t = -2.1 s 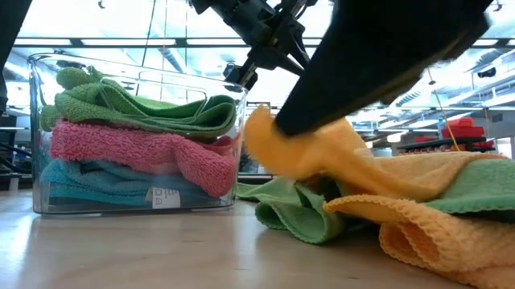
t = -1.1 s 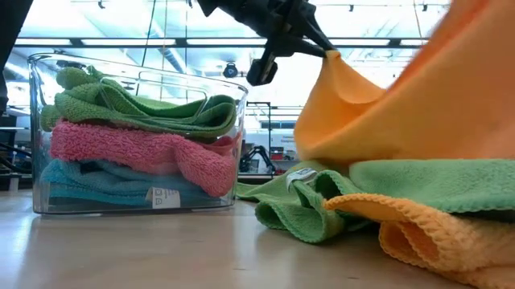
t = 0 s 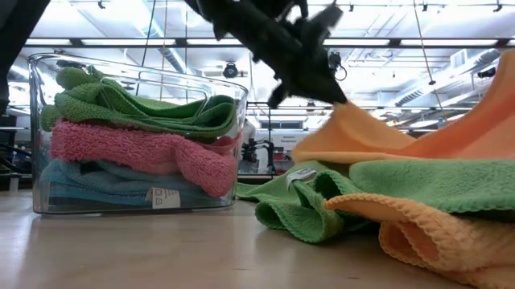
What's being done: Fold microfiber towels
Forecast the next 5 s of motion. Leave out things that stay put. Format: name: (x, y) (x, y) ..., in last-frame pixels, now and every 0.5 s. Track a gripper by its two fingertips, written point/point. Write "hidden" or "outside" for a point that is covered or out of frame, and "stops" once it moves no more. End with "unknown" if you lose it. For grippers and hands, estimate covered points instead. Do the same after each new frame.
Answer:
orange microfiber towel: (435, 136) (437, 147) (430, 153) (425, 157) (419, 159) (415, 161) (410, 162) stops
robot's left gripper: (343, 102)/(345, 101) (348, 133)/(350, 131) (359, 128)/(361, 126) (358, 142)/(367, 136) (354, 122)/(364, 104) (354, 126)/(361, 111) (334, 136)/(339, 124) (289, 141)/(296, 128) (305, 141)/(294, 146) (316, 155)/(306, 166) (318, 159)/(310, 168)
robot's right gripper: outside outside outside outside outside outside outside (469, 52)/(479, 69) (415, 24)/(420, 44) (408, 5)/(411, 20) (410, 12)/(414, 26)

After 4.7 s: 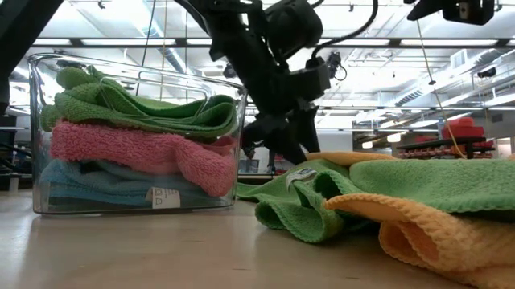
orange microfiber towel: (410, 162) (407, 161) (377, 141) (340, 125) (326, 116) (324, 109) (323, 99) (341, 79) (336, 69) (326, 75) (335, 76)
robot's left gripper: (321, 157)/(310, 168) (310, 165)/(307, 168) (294, 96)/(293, 96) (293, 48)/(293, 48) (299, 37)/(300, 36) (317, 8)/(318, 6) (318, 7)/(319, 6) outside outside outside outside
robot's right gripper: (408, 7)/(411, 22) (410, 12)/(414, 27) (399, 10)/(402, 26) (344, 9)/(352, 36) (315, 18)/(327, 39) (312, 16)/(325, 27) (314, 17)/(329, 26) (353, 21)/(365, 27) outside outside/(343, 3) outside/(332, 2)

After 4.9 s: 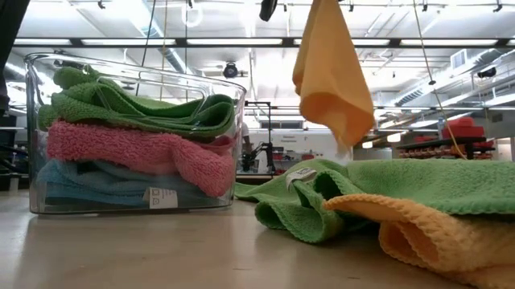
orange microfiber towel: (333, 76) (340, 75) (347, 74) (341, 79) (337, 82) (320, 82) (322, 80) (333, 79) (364, 79) (389, 71) (380, 91)
robot's left gripper: outside outside outside outside outside outside outside outside outside (299, 6)/(299, 3) (295, 55)/(295, 54)
robot's right gripper: outside/(336, 2) (324, 3)/(339, 18) (335, 12)/(354, 22) (325, 42)/(341, 47) (324, 44)/(339, 54) (336, 78)/(346, 89) (341, 94)/(345, 103) (363, 90)/(363, 91) (412, 52)/(412, 53) (459, 26)/(458, 27) (439, 51)/(438, 52)

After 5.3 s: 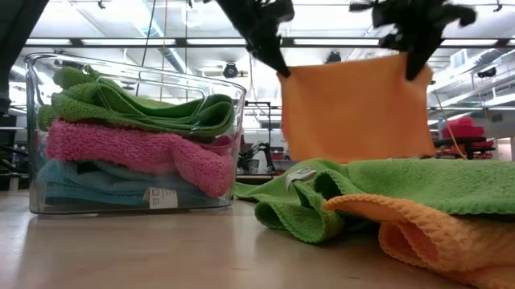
orange microfiber towel: (356, 114) (340, 129) (335, 140) (338, 150) (353, 161) (357, 171) (354, 174) stops
robot's left gripper: (292, 73)/(292, 73) (286, 97)/(286, 97) (283, 111)/(283, 111) (285, 126)/(285, 126) (278, 130)/(278, 130) (283, 139)/(282, 139) (289, 152)/(289, 151) (284, 125)/(284, 124) (267, 126)/(267, 125) (268, 91)/(268, 90) (266, 83)/(266, 82)
robot's right gripper: (410, 80)/(409, 80) (384, 105)/(383, 105) (374, 116)/(374, 116) (391, 131)/(390, 131) (397, 126)/(393, 126) (446, 108)/(425, 121) (455, 129)/(444, 139) (422, 144)/(435, 151) (418, 170)/(435, 172) (419, 182)/(438, 185) (418, 186)/(437, 189)

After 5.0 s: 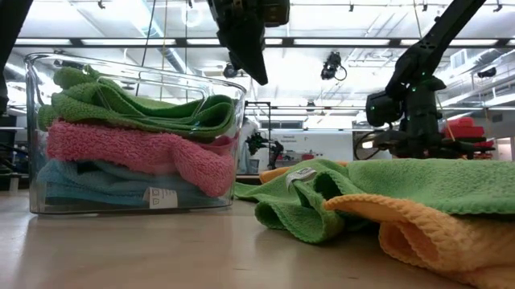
orange microfiber towel: (354, 174) (355, 173) (357, 172) (369, 167) (373, 165) (364, 165) (354, 169) (346, 172) stops
robot's left gripper: (266, 83)/(266, 82) (266, 83)/(266, 83) (266, 84)/(266, 83) (271, 83)/(271, 82) (300, 68)/(302, 64) (305, 68)/(308, 64) (288, 48)/(289, 45) (281, 47)/(282, 45) (281, 46)/(282, 44) (281, 46)/(282, 45) (282, 51)/(283, 50)
robot's right gripper: (418, 186)/(437, 189) (424, 191)/(431, 191) (416, 179)/(416, 179) (423, 138)/(423, 138) (390, 136)/(390, 136) (356, 139)/(356, 139) (326, 146)/(326, 146) (320, 165)/(320, 165) (312, 171)/(315, 173) (314, 148)/(326, 158) (348, 157)/(348, 159)

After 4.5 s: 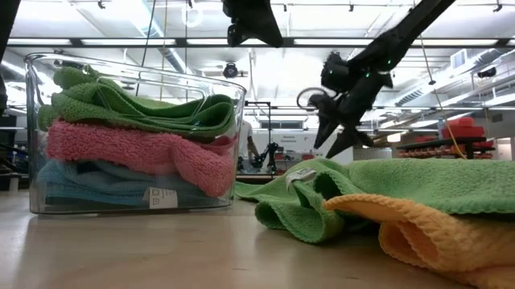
orange microfiber towel: (346, 173) (346, 173) (346, 173) (342, 171) (339, 168) (336, 168) (334, 173) stops
robot's left gripper: (281, 46)/(282, 45) (282, 51)/(283, 50) (282, 50)/(283, 49) (282, 50)/(283, 49) (281, 51)/(282, 49) (284, 47)/(284, 45) (282, 46)/(283, 44) (309, 75)/(310, 75) (342, 139)/(344, 137) (332, 181)/(336, 180) (331, 186)/(334, 186)
robot's right gripper: (314, 148)/(326, 158) (348, 157)/(348, 159) (363, 180)/(356, 175) (359, 181)/(358, 180) (334, 148)/(334, 148) (308, 149)/(308, 149) (313, 172)/(315, 173) (332, 125)/(337, 132) (350, 150)/(356, 155) (353, 160)/(356, 164) (351, 175)/(354, 176)

